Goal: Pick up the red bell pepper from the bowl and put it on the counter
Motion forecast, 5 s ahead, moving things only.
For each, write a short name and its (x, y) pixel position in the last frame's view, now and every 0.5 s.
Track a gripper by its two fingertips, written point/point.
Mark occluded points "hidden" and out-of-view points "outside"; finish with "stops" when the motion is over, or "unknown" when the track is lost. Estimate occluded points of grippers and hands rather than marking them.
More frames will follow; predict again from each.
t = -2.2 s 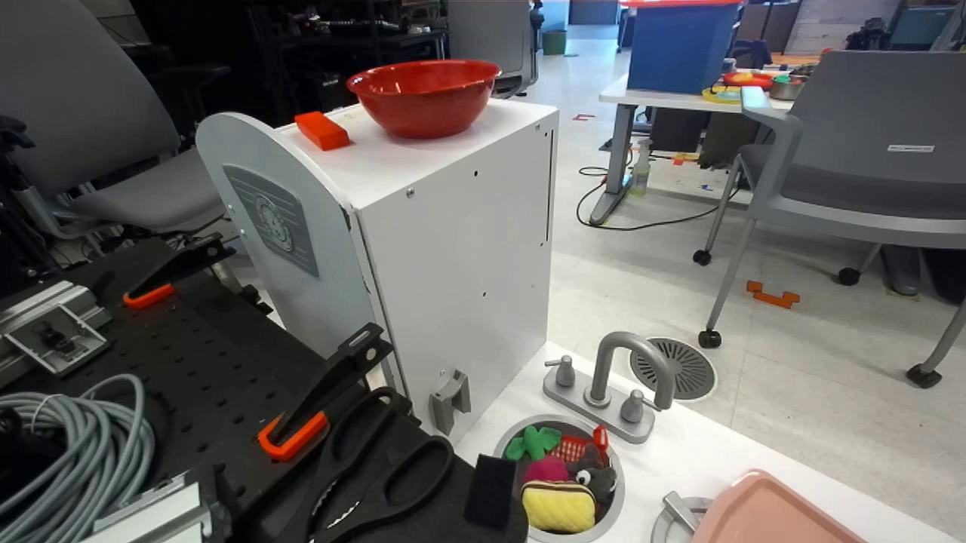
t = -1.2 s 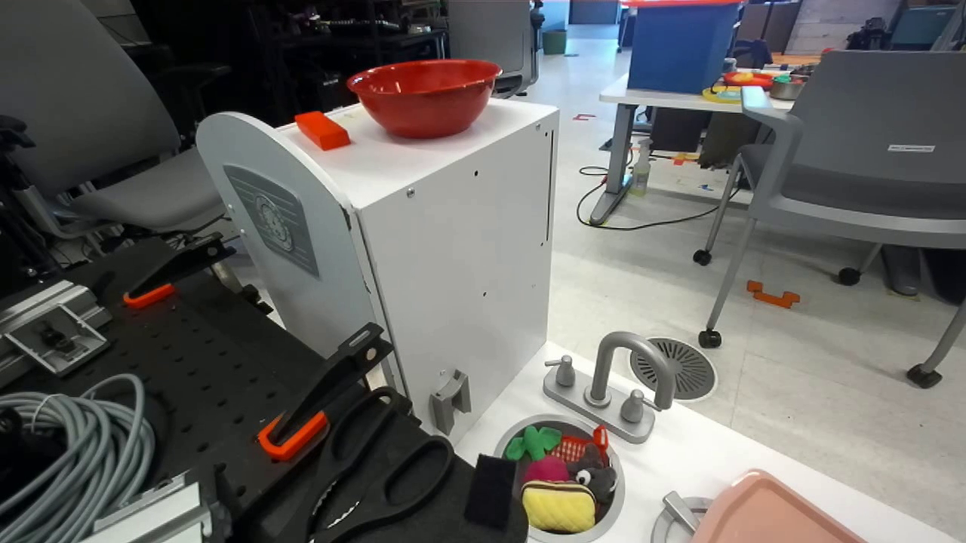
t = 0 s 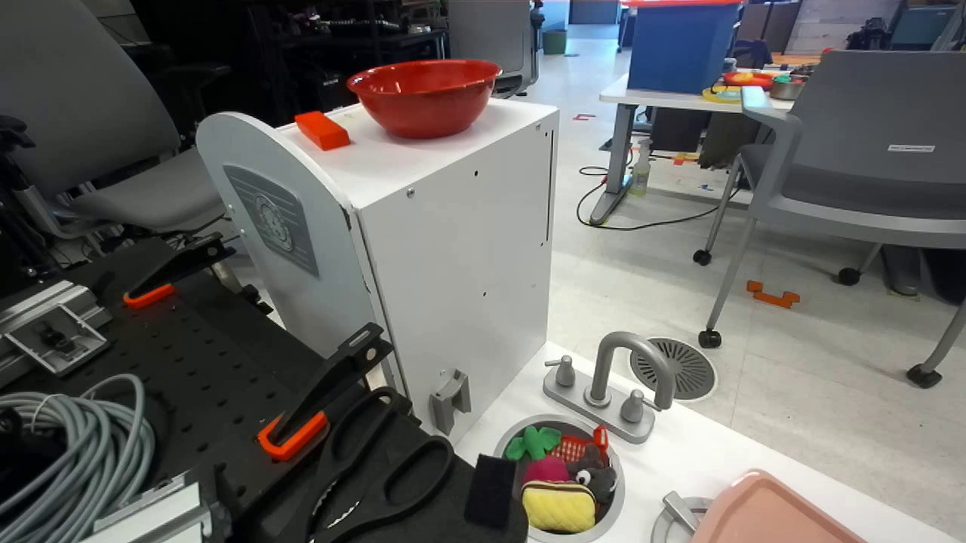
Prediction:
black robot gripper: outside outside outside outside outside outside outside (279, 73)/(307, 62) (295, 92)/(320, 80) (310, 99)/(332, 85) (311, 96)/(335, 83)

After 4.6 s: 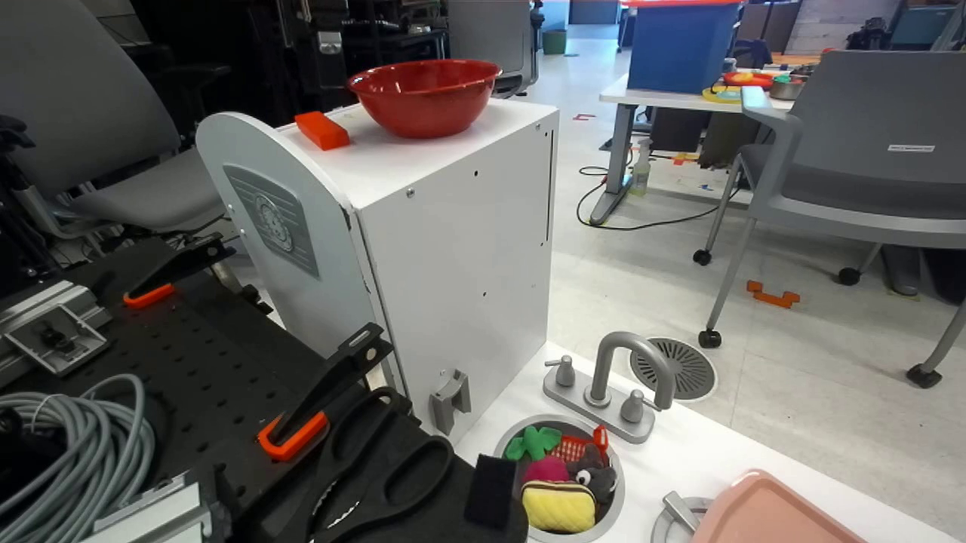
black robot gripper: (311, 100)/(334, 86) (311, 95)/(335, 82) (304, 87)/(332, 75) (313, 60)/(343, 51) (331, 22)/(358, 17) (370, 30)/(397, 20) (397, 44)/(430, 33) (411, 58)/(437, 52) (414, 84)/(430, 75) (416, 112)/(423, 101) (421, 128)/(426, 113)

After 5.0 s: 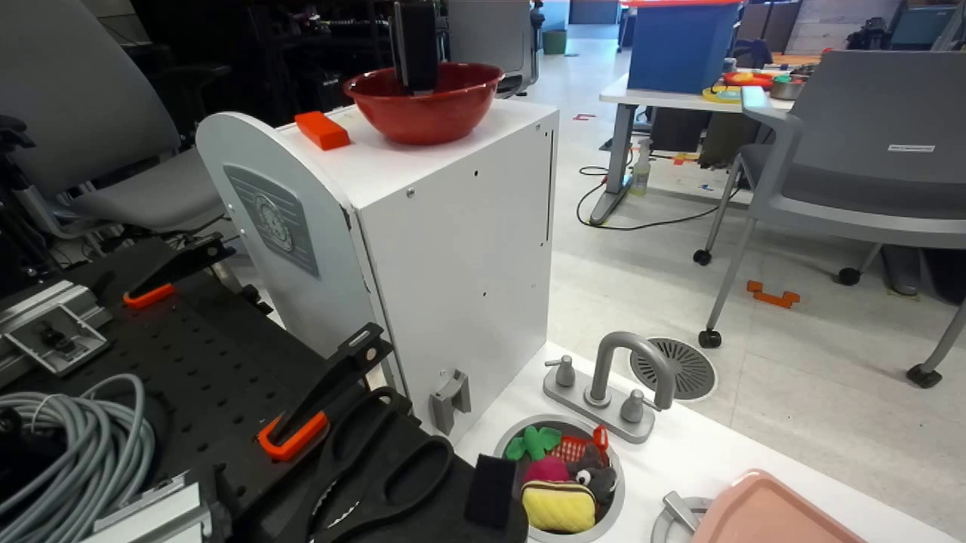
red bowl: (423, 103) (428, 104) (431, 101) (411, 79) (382, 80) (386, 89) stops
red bell pepper: hidden hidden (418, 87) (402, 49) (384, 20) (381, 23) (380, 20) hidden hidden hidden hidden
black robot gripper: (421, 128)/(426, 113) (423, 129)/(427, 115) (422, 116)/(425, 103) (404, 68)/(407, 59) (387, 38)/(390, 31) (385, 41)/(388, 34) (385, 37)/(388, 30) outside outside outside outside

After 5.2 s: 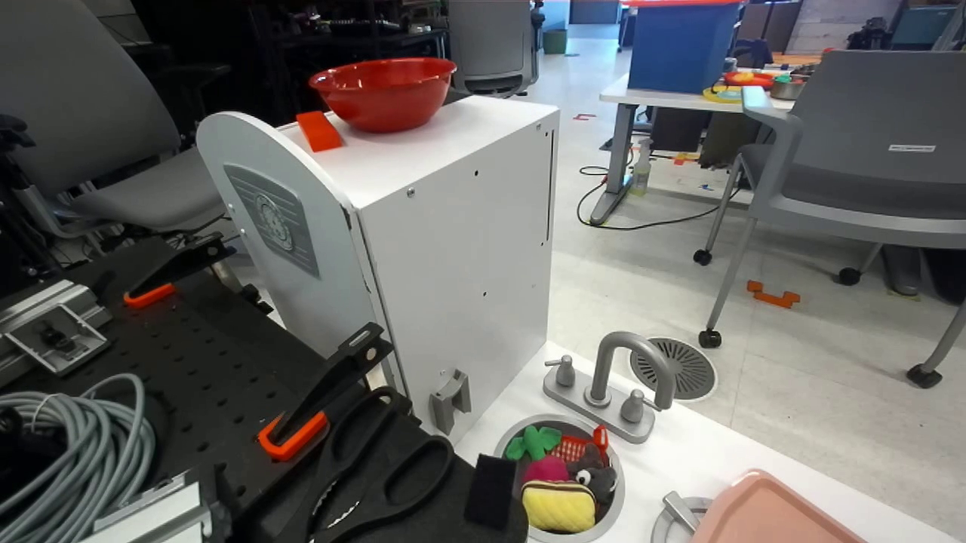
red bell pepper: hidden hidden hidden (393, 9) (391, 51) (410, 63) (402, 77) (393, 97) (365, 128) (321, 153) (324, 147)
black robot gripper: outside outside outside outside (386, 75)/(395, 63) (407, 85)/(414, 73) (398, 97)/(405, 86) (388, 112)/(399, 98) (384, 116)/(400, 98) (385, 108)/(400, 90) (388, 101)/(400, 83)

